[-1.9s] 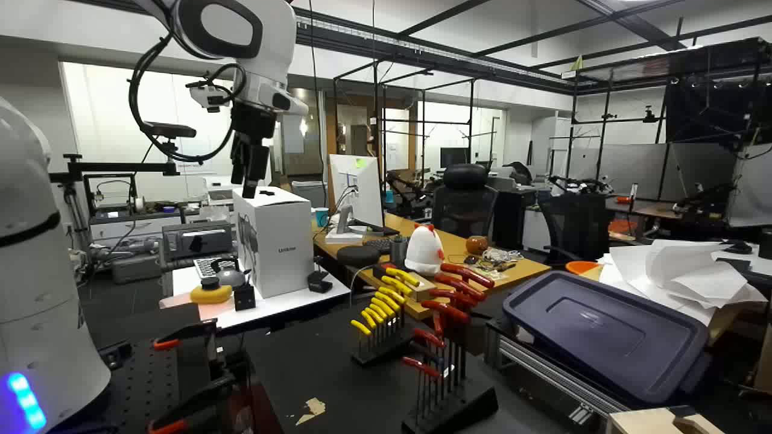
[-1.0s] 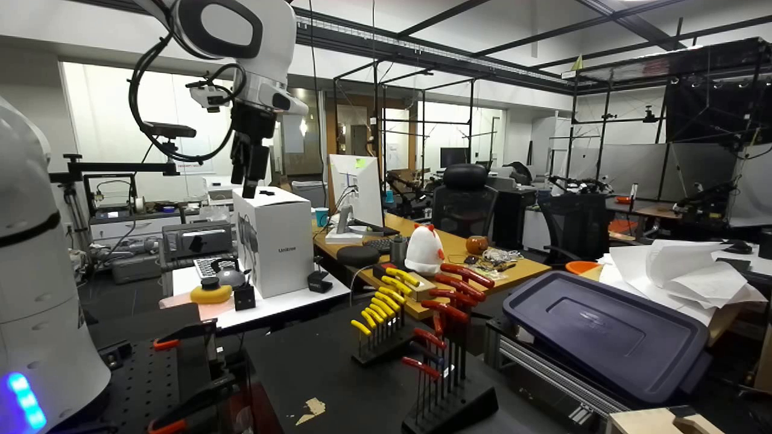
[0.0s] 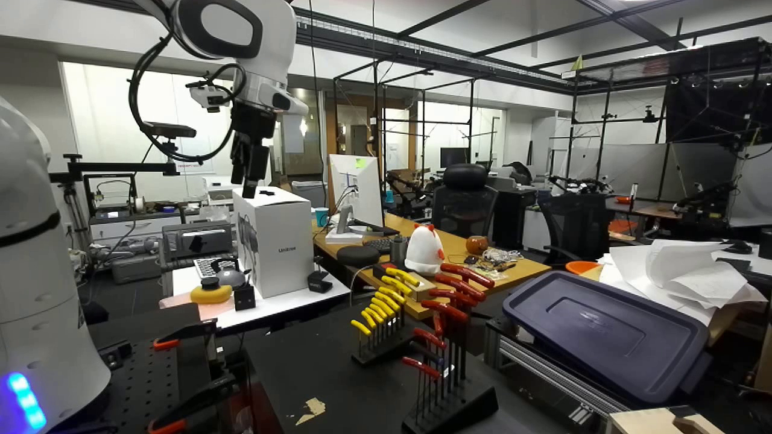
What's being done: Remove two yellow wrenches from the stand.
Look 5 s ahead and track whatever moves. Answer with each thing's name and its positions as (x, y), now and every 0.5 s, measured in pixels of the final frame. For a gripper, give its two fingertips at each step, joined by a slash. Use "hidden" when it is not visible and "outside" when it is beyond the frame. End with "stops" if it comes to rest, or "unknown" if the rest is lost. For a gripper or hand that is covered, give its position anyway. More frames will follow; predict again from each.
gripper: (248, 198)/(236, 184) (255, 196)/(244, 182) (296, 191)/(283, 180) (340, 210)/(323, 201) (349, 242)/(331, 231) (350, 272)/(333, 259) (353, 287)/(338, 272) (349, 293)/(337, 277) (346, 309)/(337, 291) (350, 318)/(342, 300) (351, 316)/(343, 298)

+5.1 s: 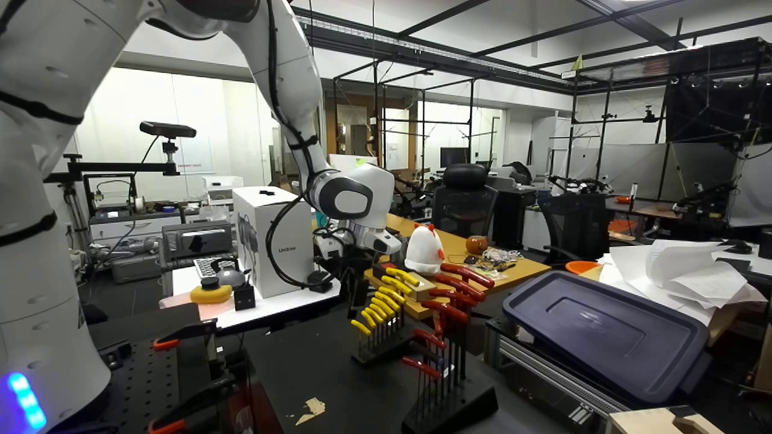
gripper: (351, 317)/(343, 299) (358, 328)/(350, 309) (366, 335)/(360, 314) (358, 346)/(351, 324) (353, 351)/(346, 329) (358, 351)/(345, 333) (365, 347)/(348, 332) (372, 343)/(351, 334) (372, 341)/(353, 334) (366, 341)/(359, 339) (362, 340)/(359, 339)

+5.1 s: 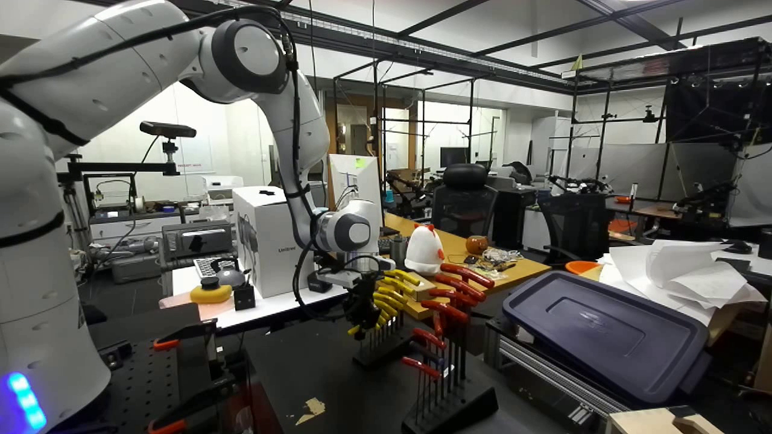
small yellow T-handle wrench: (359, 330) (356, 322) (355, 314) (355, 313) (354, 314) (351, 316) (347, 316) stops
yellow T-handle wrench: (368, 323) (365, 316) (363, 311) (363, 310) (362, 311) (359, 313) (355, 313) stops
gripper: (362, 340)/(359, 339) (359, 329)/(356, 328) (357, 322)/(355, 320) (357, 321)/(355, 319) (356, 321)/(354, 320) (351, 325)/(349, 323) (346, 327)/(344, 325) (343, 325)/(341, 323) (346, 326)/(338, 320) (351, 324)/(337, 311) (351, 322)/(341, 307)

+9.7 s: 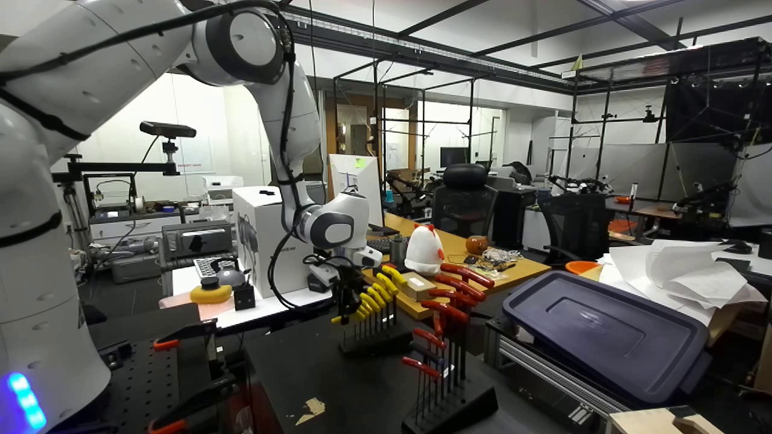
yellow T-handle wrench: (351, 316) (351, 316) (351, 315) (352, 313) (352, 315) (353, 324) (354, 334) stops

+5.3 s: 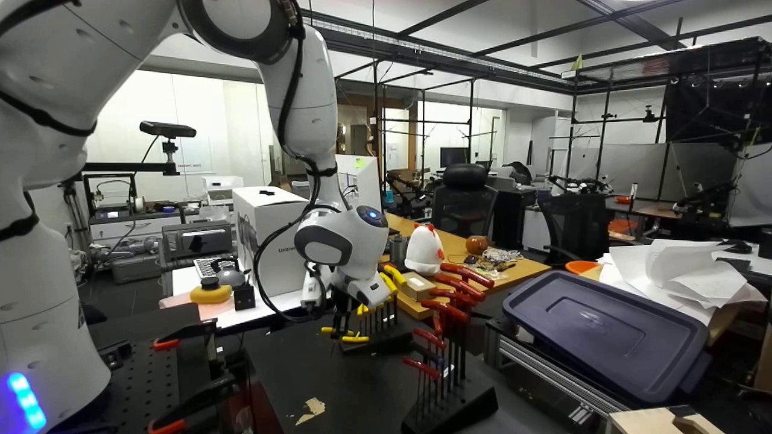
small yellow T-handle wrench: (338, 335) (336, 343) (331, 351) (321, 356) (310, 360) (310, 359) (311, 354) (307, 361) (303, 368) (300, 375) (297, 387)
gripper: (335, 337)/(335, 332) (334, 347)/(334, 341) (327, 354)/(328, 349) (319, 359)/(320, 354) (305, 365)/(307, 359) (306, 360)/(307, 355) (306, 350)/(306, 344) (298, 358)/(299, 351) (294, 367)/(296, 361) (298, 368)/(299, 362) (298, 377)/(304, 353)

